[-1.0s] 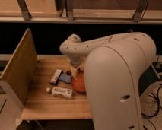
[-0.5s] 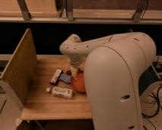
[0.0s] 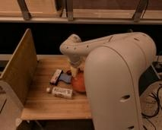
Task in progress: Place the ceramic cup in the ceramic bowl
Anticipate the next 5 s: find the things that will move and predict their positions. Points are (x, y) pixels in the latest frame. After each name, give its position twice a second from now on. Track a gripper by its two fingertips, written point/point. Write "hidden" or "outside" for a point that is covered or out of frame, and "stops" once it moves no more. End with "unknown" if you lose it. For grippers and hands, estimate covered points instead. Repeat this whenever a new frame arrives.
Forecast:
robot's right gripper: (75, 77)/(81, 63) (75, 77)/(81, 63) (74, 76)/(81, 63) (77, 72)/(84, 58) (82, 69)/(90, 57) (81, 72)/(89, 60) (80, 75)/(88, 64) (83, 74)/(89, 66) (87, 70)/(89, 68) (92, 63)/(93, 63) (87, 61)/(87, 60)

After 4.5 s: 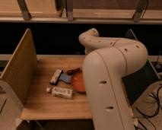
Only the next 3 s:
white ceramic cup: hidden hidden (85, 66) (82, 69) (79, 73) (79, 75) hidden
robot's right gripper: (92, 63)/(93, 63) (87, 61)/(87, 60) (80, 68)/(81, 67) (77, 71)/(78, 70) (77, 74)/(77, 73) (76, 80)/(80, 70) (75, 81)/(81, 68)

